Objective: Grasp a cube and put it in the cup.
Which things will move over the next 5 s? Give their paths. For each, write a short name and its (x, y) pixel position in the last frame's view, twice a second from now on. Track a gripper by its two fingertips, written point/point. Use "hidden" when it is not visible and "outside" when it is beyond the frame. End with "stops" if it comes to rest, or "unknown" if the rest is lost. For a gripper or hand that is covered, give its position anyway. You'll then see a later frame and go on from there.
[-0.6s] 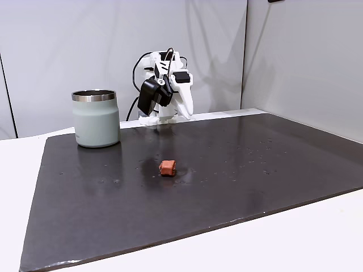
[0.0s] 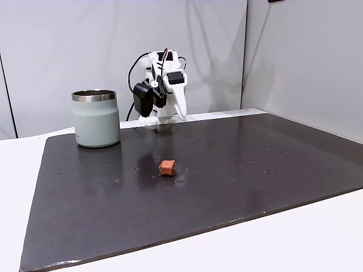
small red cube: (167, 168) (167, 168) (167, 168) (167, 168) (167, 168) (167, 168) (167, 168) (167, 168) (167, 168) (167, 168) (163, 157)
white robot gripper: (184, 119)/(183, 118) (177, 102)/(177, 101) (171, 84)/(171, 84) (169, 103)/(169, 102) (172, 110)/(171, 110) (169, 127)/(169, 125) (166, 144)/(168, 140) (164, 158)/(167, 152) (164, 169)/(166, 161) (167, 173)/(167, 165) (163, 163)/(164, 158)

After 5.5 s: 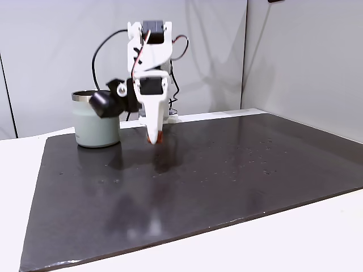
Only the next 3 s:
small red cube: (155, 137) (137, 85) (115, 43) (80, 58) (84, 69) hidden hidden
white robot gripper: (153, 143)/(156, 139) (134, 87)/(139, 86) (110, 42)/(117, 44) (74, 60)/(83, 60) (81, 71)/(87, 70) (84, 75)/(90, 75) (87, 79)/(92, 80)

